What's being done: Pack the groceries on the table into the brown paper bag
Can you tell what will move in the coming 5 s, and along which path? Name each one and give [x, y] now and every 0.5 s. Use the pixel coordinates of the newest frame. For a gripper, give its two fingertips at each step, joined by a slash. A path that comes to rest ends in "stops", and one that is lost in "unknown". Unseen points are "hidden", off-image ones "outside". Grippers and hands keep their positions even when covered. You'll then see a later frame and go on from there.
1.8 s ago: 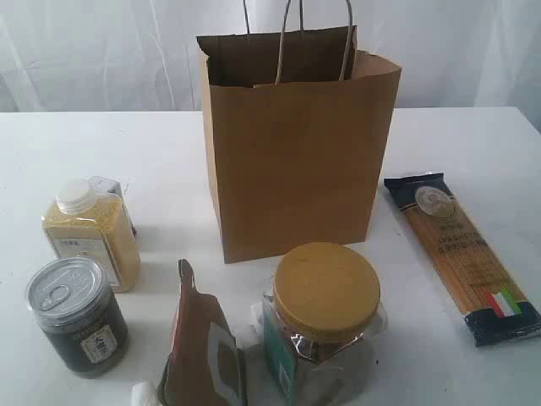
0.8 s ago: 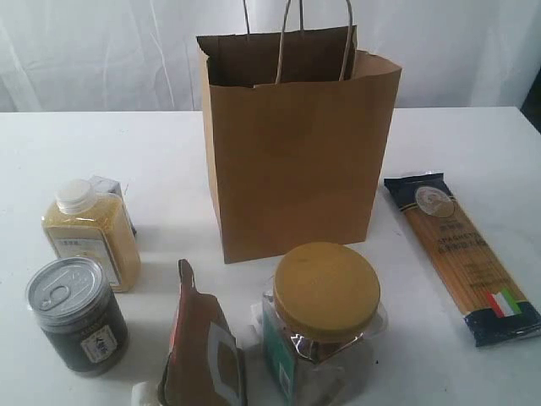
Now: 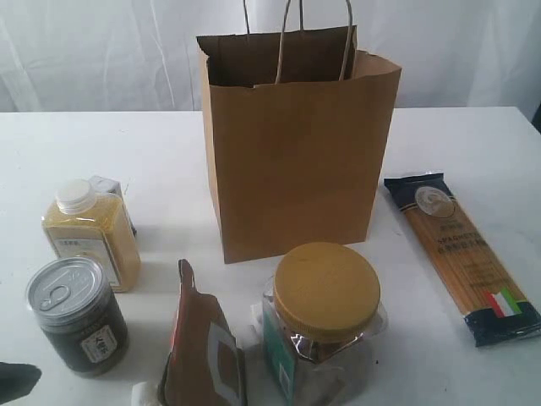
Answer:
dark can with silver pull-tab lid: [78, 316] [84, 315] [88, 314] [89, 313] [91, 306] [96, 297] [97, 289] [91, 266] [84, 199] [76, 107] [70, 21]
robot's left gripper: outside/[38, 373] [7, 286]/[70, 347] [33, 295]/[88, 357] [53, 290]/[106, 337] [79, 285]/[128, 318] [87, 297]/[126, 325] [93, 293]/[127, 327] [88, 262]/[123, 300] [73, 184]/[116, 221] [70, 104]/[113, 136] [56, 5]/[101, 39]

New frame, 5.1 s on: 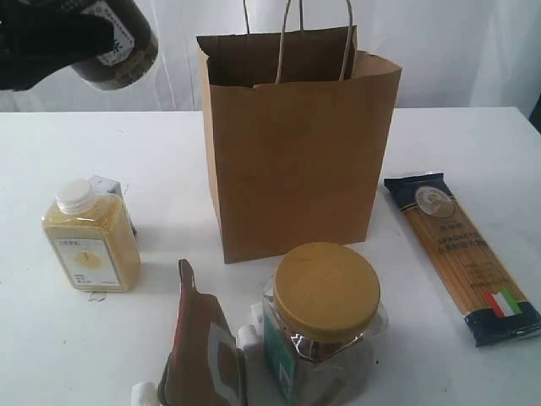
dark can with silver pull-tab lid: [71, 5] [119, 3] [196, 2] [222, 6] [226, 31] [227, 35] [225, 43] [224, 34] hidden hidden hidden
robot's left gripper: outside/[106, 24] outside outside outside/[237, 6] [235, 23]/[245, 60] [234, 24]/[245, 62] [232, 35]/[245, 64] [232, 37]/[244, 60] [232, 25]/[248, 52] [225, 16]/[244, 47] outside

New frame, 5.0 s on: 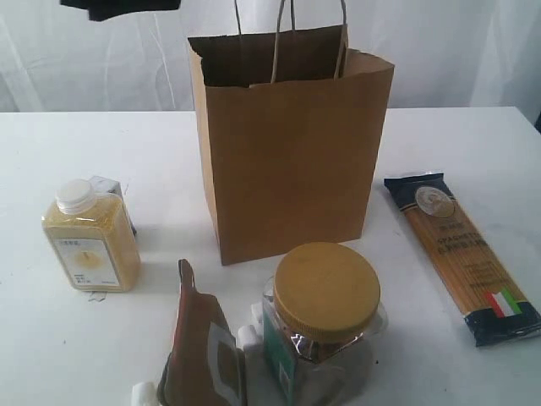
yellow grain bottle with white cap: [91, 238] [91, 238] [91, 238] [95, 234] [95, 234] [94, 235] [93, 235] [91, 215] [91, 107] [130, 3] [198, 2]
robot's left gripper: outside [44, 32]/[65, 81] [56, 160]/[58, 211] [75, 182]/[72, 245] [66, 213]/[67, 274] [76, 209]/[84, 265] [81, 210]/[91, 253] [86, 216]/[97, 245] [39, 62]/[70, 85] outside outside

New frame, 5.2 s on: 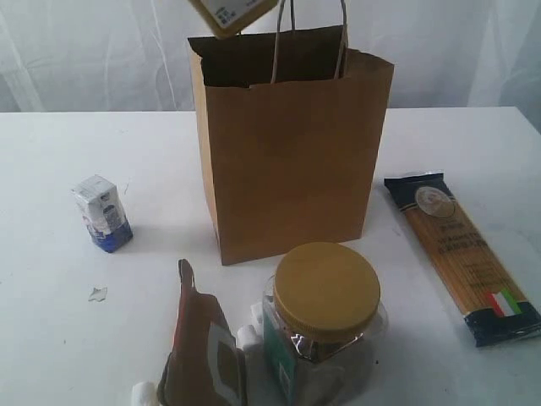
yellow grain bottle with white cap: [225, 2] [237, 25] [259, 34] hidden hidden hidden hidden hidden hidden hidden hidden
robot's left gripper: outside outside outside/[254, 5] [250, 12]/[261, 34] outside/[263, 13] outside/[263, 10] outside [24, 36]/[27, 34] outside outside/[17, 224] outside/[50, 231]

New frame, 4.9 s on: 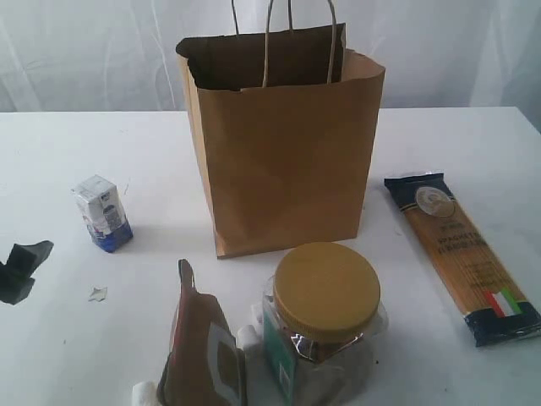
small white and blue carton: [103, 214] [103, 214] [103, 214] [103, 214] [100, 213] [84, 171] [63, 111] [60, 121] [68, 22] hidden [216, 14]
robot's left gripper: outside/[48, 241] [18, 190]/[94, 212] [63, 178]/[128, 202] [80, 186]/[139, 209] [91, 196]/[125, 209] [82, 159]/[118, 173] [44, 76]/[88, 90] [46, 100]/[89, 114] outside outside outside

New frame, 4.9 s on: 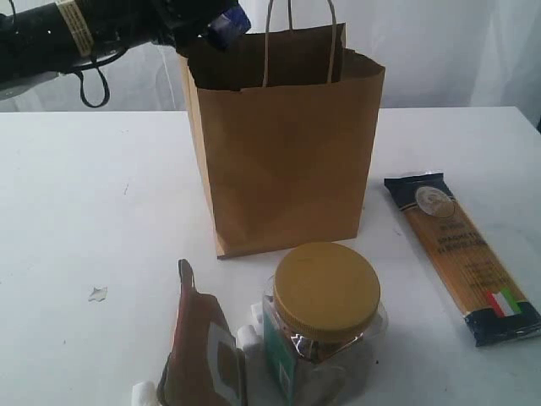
brown paper bag: [282, 138] [273, 136] stops
robot's left gripper: outside [246, 13]/[283, 33] outside/[274, 10] outside outside outside outside outside outside outside outside

